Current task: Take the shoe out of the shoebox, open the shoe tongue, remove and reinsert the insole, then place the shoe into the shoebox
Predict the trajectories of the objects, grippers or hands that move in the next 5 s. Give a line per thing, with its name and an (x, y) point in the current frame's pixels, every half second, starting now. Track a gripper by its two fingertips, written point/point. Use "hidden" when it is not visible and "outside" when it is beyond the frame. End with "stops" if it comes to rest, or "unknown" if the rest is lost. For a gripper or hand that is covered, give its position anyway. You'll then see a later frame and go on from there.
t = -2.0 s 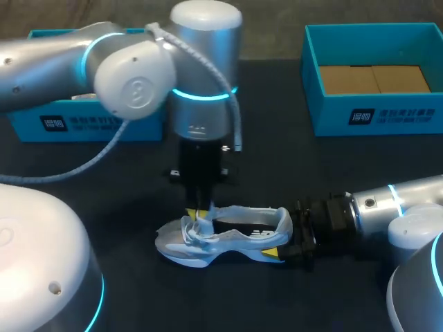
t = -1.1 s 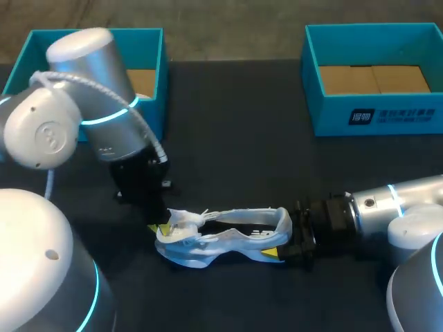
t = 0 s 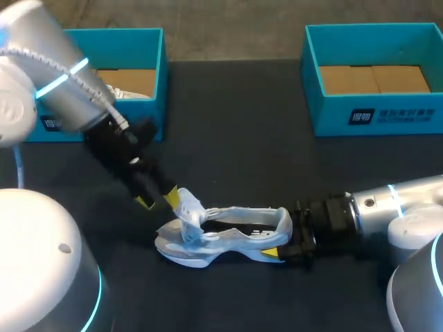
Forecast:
robot's left gripper: (154, 203)/(176, 203) (171, 175)/(174, 177) (184, 171)/(185, 172) (196, 165)/(196, 166) (225, 181)/(225, 182) (231, 184)/(231, 185) (244, 211)/(244, 212) (246, 225)/(245, 225) (240, 231)/(240, 231) (234, 241)/(234, 242) (233, 247)/(233, 247)

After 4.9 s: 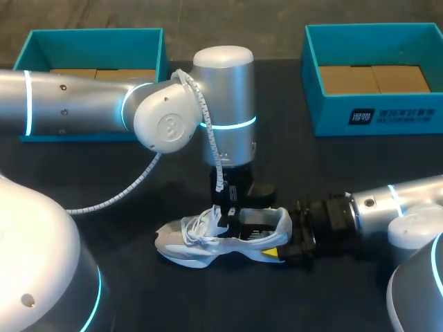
blue and black insole: (226, 237) (226, 237) (226, 237) (226, 236) (226, 235) (226, 234) (224, 231) (226, 227) (227, 226) stops
robot's left gripper: (234, 247)/(234, 247) (231, 250)/(231, 250) (235, 244)/(233, 253) (234, 236)/(232, 246) (232, 230)/(232, 234) (232, 227)/(232, 228) (230, 222)/(229, 223) (229, 222)/(229, 223) (228, 221)/(227, 222) (233, 217)/(233, 218) (239, 210)/(235, 221)

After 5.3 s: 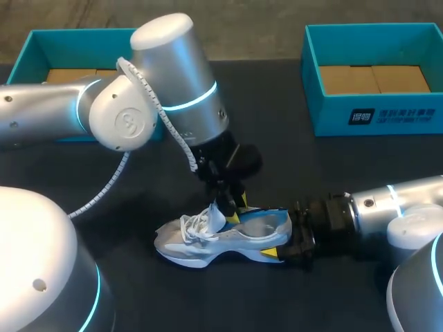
robot's left gripper: (241, 208)/(236, 221) (249, 205)/(242, 219) (246, 222)/(246, 222) (243, 218)/(240, 227) (247, 224)/(242, 257) (244, 219)/(244, 244) (250, 220)/(251, 241) (255, 219)/(256, 238) (259, 221)/(260, 228) (262, 219)/(262, 220) (264, 215)/(264, 217)

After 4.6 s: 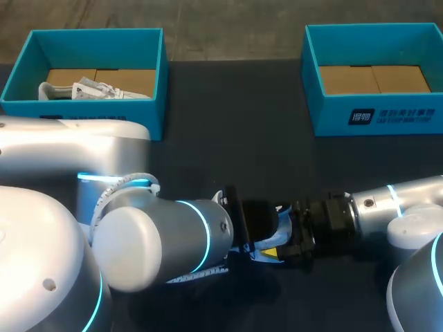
blue and black insole: (232, 224) (234, 224) (235, 224) (236, 224) (238, 222) (245, 219) (253, 213) (262, 206) (268, 195) (272, 184) (270, 172)
robot's left gripper: (262, 217)/(262, 218) (264, 213)/(266, 220) (259, 214)/(262, 227) (258, 212)/(261, 223) (262, 216)/(263, 218) (270, 211)/(270, 213) (280, 202)/(280, 204) (289, 188)/(290, 190) (292, 179)/(292, 181) (299, 157)/(300, 158) (302, 145)/(302, 146)

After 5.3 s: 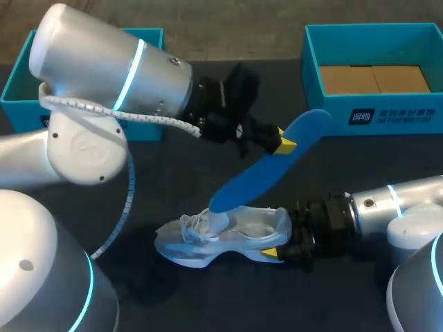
blue and black insole: (269, 164) (270, 160) (275, 155) (285, 142) (284, 121) (270, 103) (257, 100) (236, 104) (220, 104) (220, 108) (219, 112)
robot's left gripper: (293, 146)/(293, 147) (290, 145)/(290, 146) (298, 139)/(298, 140) (307, 123)/(307, 125) (299, 98)/(300, 99) (285, 76)/(285, 77) (270, 67)/(270, 67) (242, 73)/(242, 73) (232, 72)/(232, 72) (231, 82)/(231, 82) (230, 83)/(230, 84)

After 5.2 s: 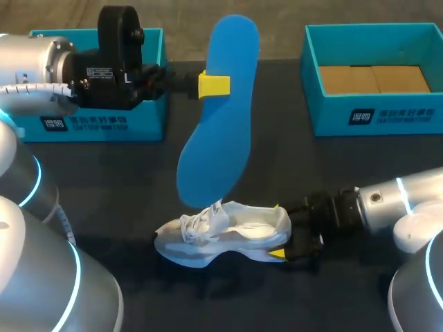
robot's right gripper: (270, 254)/(267, 220) (286, 245)/(282, 212) (289, 236)/(285, 202) (282, 234)/(277, 200) (274, 231)/(268, 197) (268, 222)/(261, 188) (255, 213)/(248, 180) (251, 221)/(245, 189) (247, 224)/(244, 199) (246, 216)/(246, 213) (252, 208)/(252, 207)

